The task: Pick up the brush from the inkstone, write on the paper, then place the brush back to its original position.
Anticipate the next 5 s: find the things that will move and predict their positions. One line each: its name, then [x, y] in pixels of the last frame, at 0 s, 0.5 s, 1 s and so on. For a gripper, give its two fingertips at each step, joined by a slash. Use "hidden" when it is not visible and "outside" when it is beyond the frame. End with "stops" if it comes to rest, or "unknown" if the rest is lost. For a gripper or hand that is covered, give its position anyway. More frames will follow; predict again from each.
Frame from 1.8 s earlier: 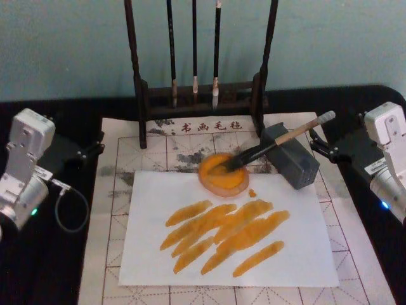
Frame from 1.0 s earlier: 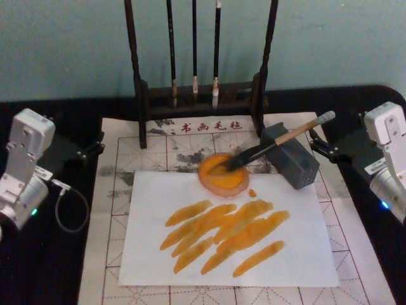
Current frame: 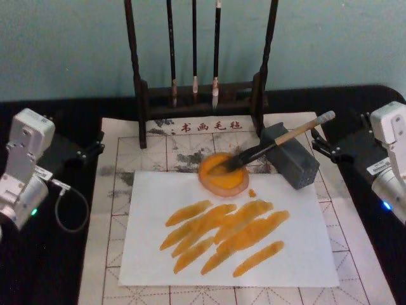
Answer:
robot's right gripper: [314, 129]/[351, 110] [320, 129]/[357, 115] [322, 126]/[353, 122] [316, 122]/[340, 125] [305, 120]/[323, 128] [304, 117]/[317, 130] [304, 113]/[315, 128] [303, 111]/[313, 127] [303, 111]/[313, 127] [303, 112]/[313, 126] [305, 115]/[311, 123]

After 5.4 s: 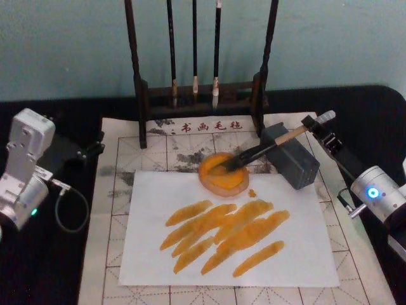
large calligraphy brush with wooden handle: [269, 146] [269, 146] [271, 143] [275, 137] [278, 128] [274, 122] [266, 119] [252, 121] [242, 125] [233, 129] [231, 130]
robot's right gripper: [308, 118]/[310, 121] [308, 118]/[310, 121] [310, 117]/[312, 120] [316, 110]/[317, 113] [319, 101]/[320, 104] [316, 92]/[317, 95] [305, 88]/[306, 91] [289, 88]/[292, 90] [276, 89]/[278, 92] [261, 93]/[264, 95] [262, 94]/[265, 95]

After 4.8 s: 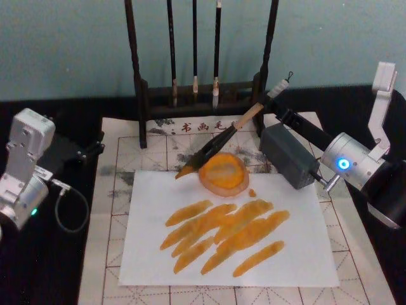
large calligraphy brush with wooden handle: [231, 130] [231, 130] [226, 133] [211, 141] [205, 152] [203, 157] [202, 161] [204, 162] [211, 158] [218, 155] [220, 151]
robot's right gripper: [262, 94]/[265, 95] [262, 93]/[265, 95] [262, 93]/[265, 95] [239, 101]/[243, 102] [229, 111]/[232, 111] [227, 116]/[230, 116] [225, 119]/[228, 120] [228, 120]/[231, 121] [236, 117]/[239, 118] [245, 115]/[248, 116] [247, 111]/[250, 112]

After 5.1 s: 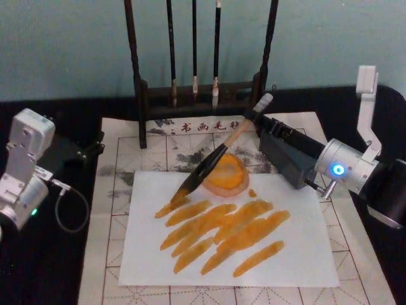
large calligraphy brush with wooden handle: [221, 150] [222, 145] [223, 145] [230, 141] [244, 137] [261, 137] [269, 137] [270, 139] [269, 142] [269, 144] [270, 146]
robot's right gripper: [248, 109]/[251, 110] [250, 105]/[253, 106] [249, 105]/[252, 107] [260, 103]/[262, 105] [277, 101]/[279, 104] [299, 104]/[302, 107] [307, 107]/[310, 110] [306, 110]/[309, 113] [306, 113]/[309, 116] [307, 118]/[310, 121] [308, 120]/[311, 124]

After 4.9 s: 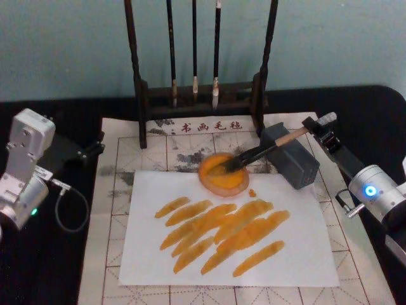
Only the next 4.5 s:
robot's right gripper: [308, 120]/[311, 124] [308, 120]/[311, 123] [306, 118]/[311, 124] [303, 113]/[313, 128] [304, 110]/[316, 128] [307, 128]/[333, 138] [323, 139]/[358, 142] stops

